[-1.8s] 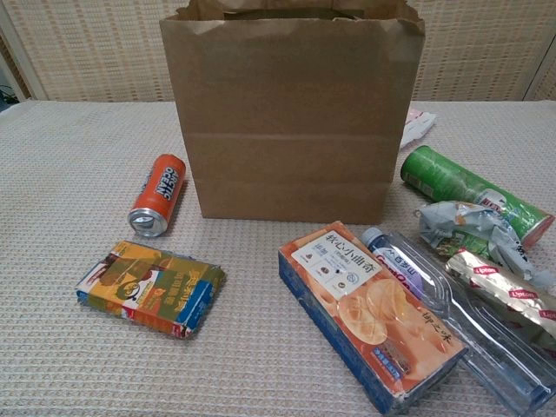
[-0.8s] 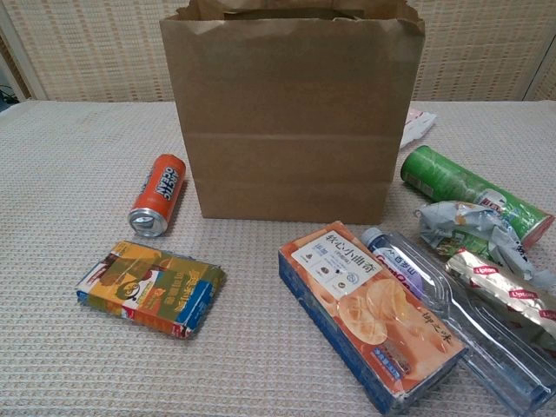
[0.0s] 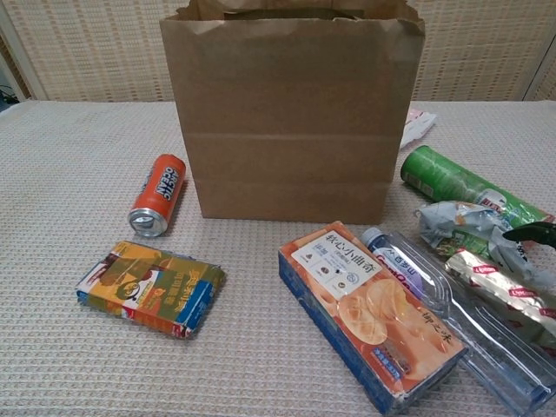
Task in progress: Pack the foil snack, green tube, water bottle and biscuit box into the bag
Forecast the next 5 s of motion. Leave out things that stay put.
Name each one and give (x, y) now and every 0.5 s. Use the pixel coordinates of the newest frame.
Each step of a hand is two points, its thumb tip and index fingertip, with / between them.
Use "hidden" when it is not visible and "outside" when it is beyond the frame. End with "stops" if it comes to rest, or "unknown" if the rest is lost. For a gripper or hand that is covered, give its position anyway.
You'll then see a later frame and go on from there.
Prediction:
gold Lipton foil packet: (510, 297) (506, 294) (500, 285) (491, 251) (485, 202) (462, 84) hidden hidden (343, 4) hidden hidden
crumpled silver and green wrapper: (482, 241) (482, 241) (486, 238) hidden hidden (483, 126) (368, 23) hidden (393, 5) hidden hidden
silver and black robot hand: (554, 328)/(503, 235) (554, 320)/(493, 222) (530, 314)/(493, 247) (527, 269)/(505, 222) (535, 202)/(521, 171) (531, 61)/(516, 49) outside outside outside outside outside

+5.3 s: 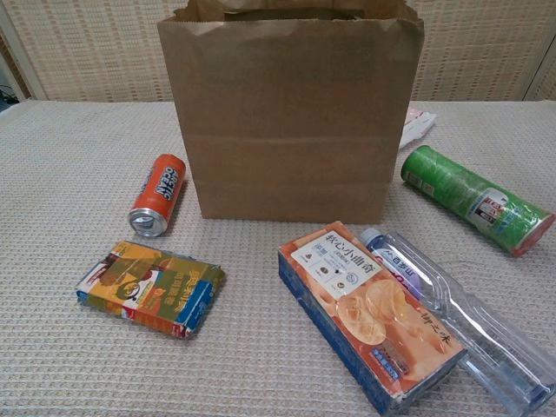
green snack tube: (476, 200) (476, 200) (476, 200) (476, 200) (473, 196) (484, 191) hidden hidden hidden (307, 1) (324, 4)
silver and black robot hand: outside outside (541, 214)/(548, 129) (506, 222)/(522, 142) (492, 227)/(505, 158) (486, 215)/(495, 176) outside outside outside (343, 3)/(335, 0) (342, 15)/(343, 0)

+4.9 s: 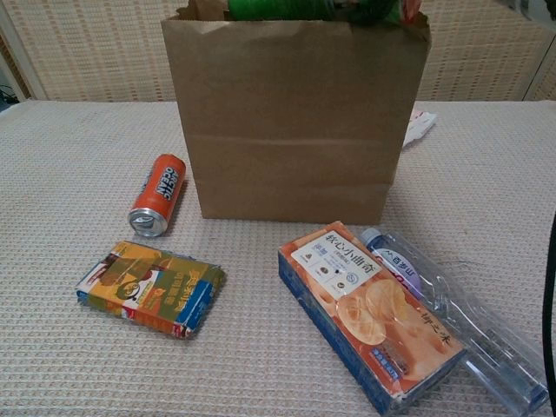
clear plastic water bottle: (466, 321) (466, 321) (466, 321) (466, 321) (466, 321) (466, 322) (471, 322) (483, 320) (488, 320) (493, 320) (486, 309)
silver and black robot hand: (337, 15)/(341, 0) (372, 17)/(361, 0) outside outside (554, 230)/(455, 176) (554, 339)/(407, 288) (554, 355)/(412, 302) (554, 346)/(437, 293) (543, 346)/(419, 320) (554, 356)/(460, 312) (554, 343)/(440, 321)

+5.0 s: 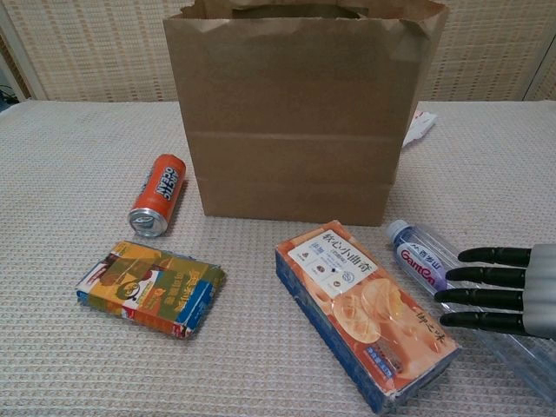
clear plastic water bottle: (486, 309) (476, 298) (473, 294) (484, 244) (482, 22) hidden hidden (351, 6) (327, 22) hidden hidden
silver and black robot hand: (554, 343)/(440, 321) (543, 327)/(431, 310) (526, 317)/(423, 304) (527, 276)/(445, 247) (534, 85)/(456, 12) outside outside (358, 6)/(313, 0) (372, 4)/(304, 0) outside (480, 95)/(365, 0)

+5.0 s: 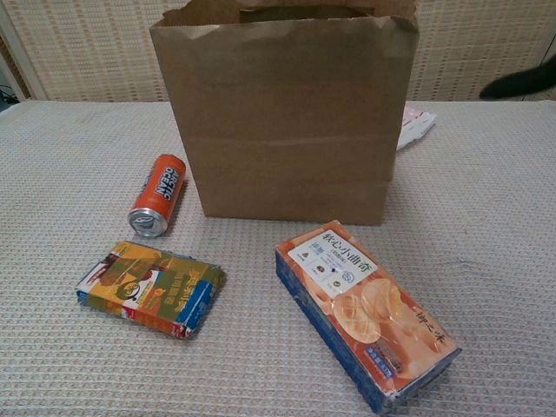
orange and blue biscuit box: (365, 315) (365, 315) (365, 315) (365, 315) (364, 315) (358, 314) (357, 312) (337, 275) (267, 134) (280, 0) hidden
silver and black robot hand: (480, 95)/(365, 0) (497, 262)/(351, 220) (436, 293)/(298, 266) (424, 304)/(292, 296) (424, 314)/(298, 319) (414, 321)/(293, 342) (412, 319)/(296, 336) (406, 298)/(289, 296) (361, 203)/(187, 158) outside outside

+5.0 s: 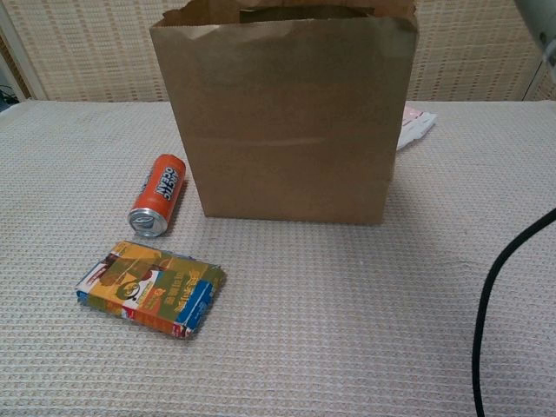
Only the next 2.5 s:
orange and blue biscuit box: hidden (339, 0) (317, 7) hidden hidden hidden
silver and black robot hand: outside (358, 13)/(313, 0) (306, 16)/(269, 0) outside outside outside

